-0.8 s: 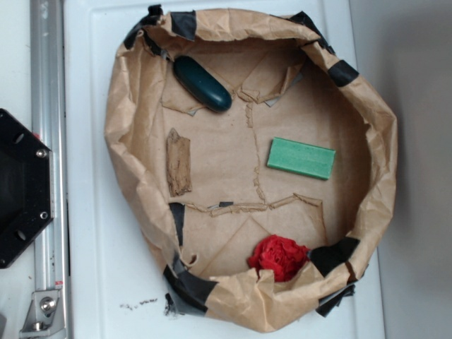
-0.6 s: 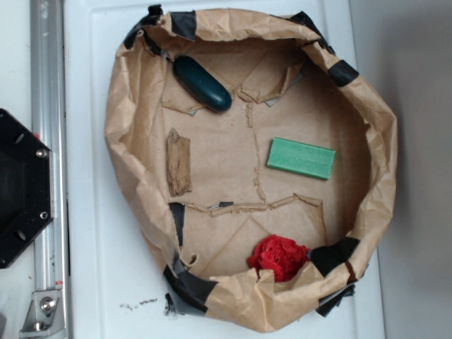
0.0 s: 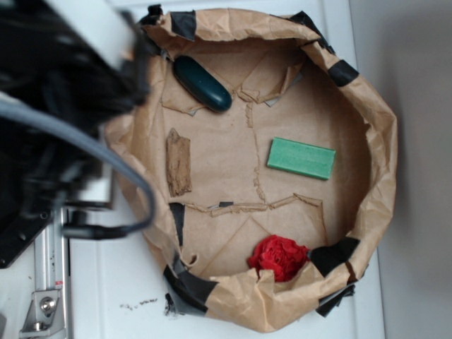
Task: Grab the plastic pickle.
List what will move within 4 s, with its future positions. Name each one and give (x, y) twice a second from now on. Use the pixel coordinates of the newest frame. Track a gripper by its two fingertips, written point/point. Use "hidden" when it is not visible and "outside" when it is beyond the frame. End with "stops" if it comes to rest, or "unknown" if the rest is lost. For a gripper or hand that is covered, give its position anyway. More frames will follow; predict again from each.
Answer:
dark green plastic pickle: (202, 83) hidden hidden (202, 83) hidden hidden hidden (203, 79) (244, 97)
black robot gripper: (60, 145)/(95, 95) (157, 127)/(198, 87) (185, 117)/(225, 80) (184, 98)/(220, 66) (185, 95)/(216, 67) (189, 97)/(215, 73) (192, 99)/(213, 79) (192, 89)/(214, 71) (232, 110)/(254, 86)

